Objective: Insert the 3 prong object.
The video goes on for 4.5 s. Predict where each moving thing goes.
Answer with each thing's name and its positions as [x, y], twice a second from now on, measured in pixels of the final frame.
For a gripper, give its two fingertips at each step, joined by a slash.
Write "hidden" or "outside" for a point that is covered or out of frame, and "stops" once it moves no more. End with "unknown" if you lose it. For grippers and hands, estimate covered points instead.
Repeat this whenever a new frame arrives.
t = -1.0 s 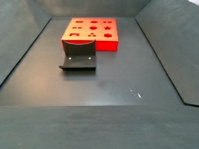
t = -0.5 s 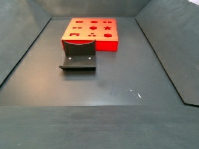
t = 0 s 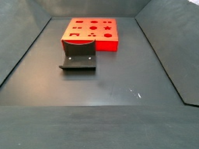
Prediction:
brown three-prong peg: hidden hidden [90, 3] [90, 12] [90, 17] [90, 18] [91, 20] [92, 22] [93, 26] [94, 31]
robot gripper: outside outside [82, 1]/[96, 0] [82, 11]/[96, 11] [83, 17]/[97, 16] [83, 18]/[97, 18] [84, 20]/[97, 20] [85, 22]/[98, 21] [87, 26]/[99, 25] [88, 31]/[100, 29]

